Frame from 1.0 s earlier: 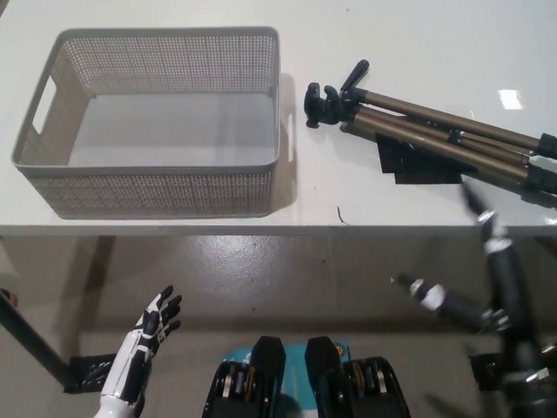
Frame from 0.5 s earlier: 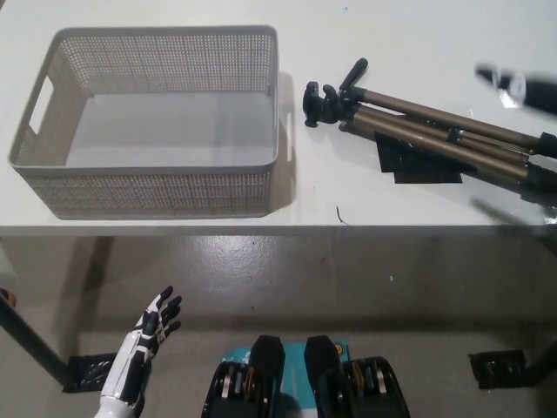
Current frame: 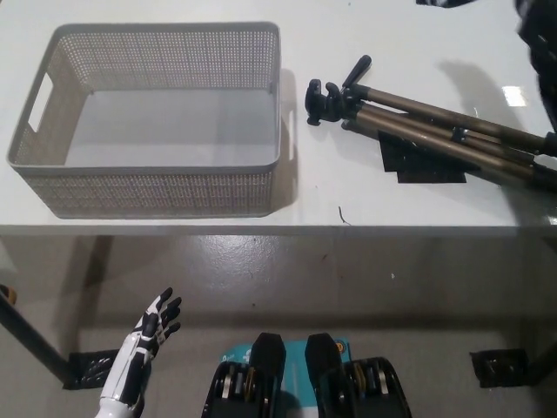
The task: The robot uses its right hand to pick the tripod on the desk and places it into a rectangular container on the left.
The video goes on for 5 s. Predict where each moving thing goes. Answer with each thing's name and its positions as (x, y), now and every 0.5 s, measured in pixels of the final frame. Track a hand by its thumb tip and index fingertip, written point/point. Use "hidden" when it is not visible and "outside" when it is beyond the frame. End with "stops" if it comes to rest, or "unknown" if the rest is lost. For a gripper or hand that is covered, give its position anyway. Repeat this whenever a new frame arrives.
bronze and black tripod: (446, 138) (446, 138) (446, 138) (466, 150) (473, 153) (469, 146) (473, 141) (473, 137) (457, 126) (423, 98) (402, 52)
left robot hand: (152, 314)/(171, 289) (151, 314)/(171, 287) (148, 314)/(170, 286) (138, 321)/(161, 295) (135, 334)/(158, 307) (134, 337)/(158, 311) (132, 341)/(156, 315) (128, 343)/(152, 316) (124, 342)/(146, 316) (121, 343)/(143, 317) (119, 352)/(142, 325)
right robot hand: (417, 2)/(448, 0) (383, 73)/(389, 21) (364, 126)/(359, 61) (415, 183)/(427, 117) (408, 183)/(438, 119) (409, 162)/(433, 100) (416, 145)/(437, 90) (424, 133)/(454, 75) (412, 109)/(443, 64) (385, 46)/(411, 26) (385, 0)/(403, 0)

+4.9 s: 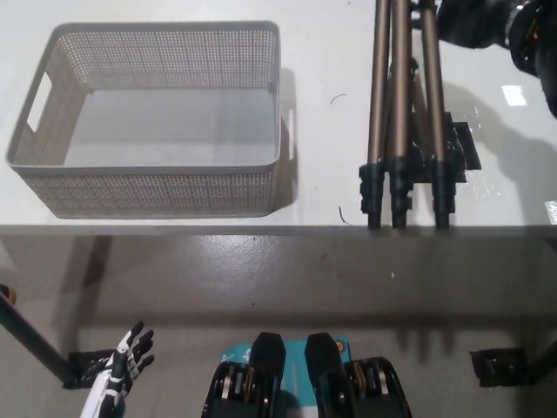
bronze and black tripod: (405, 57) (389, 35) (276, 86) (232, 118) (234, 132) (223, 129) (218, 127) stops
left robot hand: (118, 350)/(141, 323) (122, 361)/(145, 334) (132, 365)/(155, 337) (142, 363)/(165, 335) (155, 362)/(180, 333) (163, 363)/(187, 333) (162, 366)/(185, 336) (161, 363)/(184, 334) (158, 338)/(181, 308) (153, 318)/(176, 289) (149, 313)/(172, 283)
right robot hand: (390, 0)/(409, 0) (364, 0)/(380, 0) (217, 34)/(229, 0) (166, 63)/(159, 19) (162, 48)/(157, 0) (162, 11)/(174, 0) outside (441, 189)/(477, 86) (367, 404)/(414, 308) (337, 412)/(377, 320) (339, 401)/(376, 309)

